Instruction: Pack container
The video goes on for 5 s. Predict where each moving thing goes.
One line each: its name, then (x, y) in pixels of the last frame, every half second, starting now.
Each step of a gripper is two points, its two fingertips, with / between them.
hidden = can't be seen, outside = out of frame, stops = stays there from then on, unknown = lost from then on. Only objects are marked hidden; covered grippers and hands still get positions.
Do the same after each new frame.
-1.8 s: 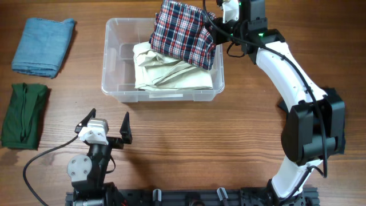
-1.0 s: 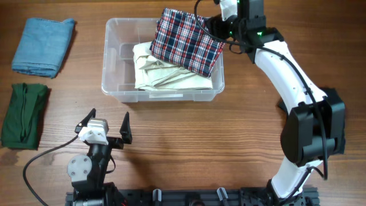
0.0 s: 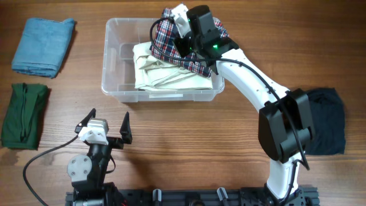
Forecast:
red and navy plaid cloth: (188, 42) (188, 42) (188, 42) (187, 42) (187, 43) (186, 48) stops
robot's right gripper: (177, 35)/(177, 35) (181, 10)/(181, 10) (172, 7)/(172, 7) (170, 20)/(170, 20) (169, 36)/(169, 36) (164, 53)/(164, 53) (162, 62)/(162, 62) (166, 52)/(166, 52) (197, 30)/(197, 30) (198, 32)/(198, 32) (198, 38)/(198, 38)

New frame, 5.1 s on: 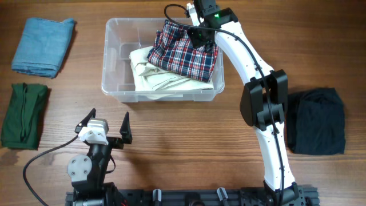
robot's right gripper: (198, 38)/(198, 37) (193, 37)/(207, 30) (192, 30)/(219, 19) (255, 39)/(284, 44) (317, 53)/(349, 71) (333, 101)/(352, 130) (317, 121)/(329, 150) (310, 129)/(318, 157) (309, 127)/(318, 154) (311, 130)/(320, 158) (311, 136)/(318, 163)

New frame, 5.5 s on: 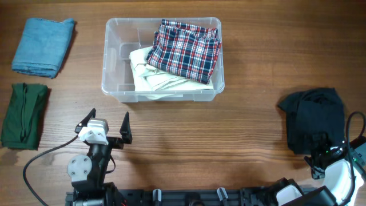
black garment: (315, 121) (315, 121) (313, 118) (311, 110) (297, 99) (284, 87) (275, 76) (272, 61) (263, 31) (202, 30) (160, 37)
robot's right gripper: (308, 136)/(313, 163) (315, 123)/(319, 147) (317, 119)/(318, 141) (313, 127)/(313, 129) (317, 115)/(317, 116) (302, 82)/(303, 82) (283, 68)/(284, 68) (280, 57)/(282, 57) (269, 27)/(271, 27) (208, 22)/(209, 22) (164, 29)/(165, 28)

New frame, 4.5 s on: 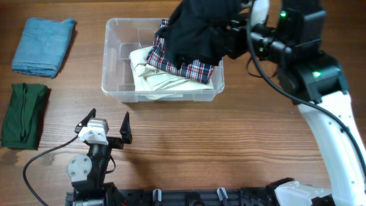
black garment: (202, 30) (160, 37) (148, 43) (155, 56) (172, 67) (183, 69) (187, 70) stops
robot's right gripper: (208, 22)/(209, 22) (164, 29)/(165, 28) (156, 35)/(157, 35) (157, 46)/(158, 46) (183, 62)/(184, 62) (199, 58)/(208, 58) (211, 59)/(215, 58) (212, 55)/(213, 55) (198, 71)/(198, 71) (196, 79)/(196, 79) (192, 63)/(192, 63)

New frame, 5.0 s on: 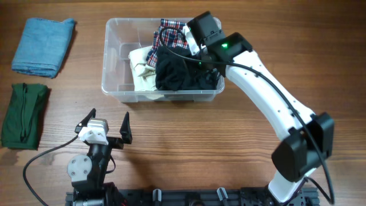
robot's left gripper: (96, 109)/(127, 113) (96, 109)/(127, 113) (96, 109)/(127, 113) (96, 109)/(127, 113) (96, 109)/(127, 113) (96, 109)/(127, 113) (96, 109)/(127, 113) (97, 108)/(128, 113) (89, 103)/(121, 105) (86, 89)/(117, 86) (52, 113)/(84, 99)
robot's right gripper: (192, 63)/(192, 63) (174, 70)/(174, 70) (175, 84)/(175, 83) (175, 85)/(176, 85) (156, 71)/(177, 55) (209, 24)/(240, 17) (280, 12)/(309, 23) (286, 21)/(313, 34) stops

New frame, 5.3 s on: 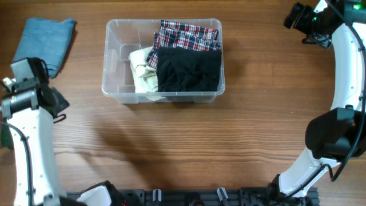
dark green folded cloth: (25, 116) (25, 116) (25, 116) (25, 116) (24, 116) (22, 116) (20, 115) (26, 106) (34, 69) (68, 53) (97, 51)
robot's left gripper: (21, 125)/(52, 107) (22, 118)/(53, 110) (21, 119)/(51, 116) (8, 114)/(38, 115) (8, 114)/(36, 118) (9, 116)/(32, 117) (22, 114)/(23, 114) (27, 104)/(28, 104) (32, 68)/(33, 68) (75, 50)/(77, 50) (115, 31)/(116, 31)

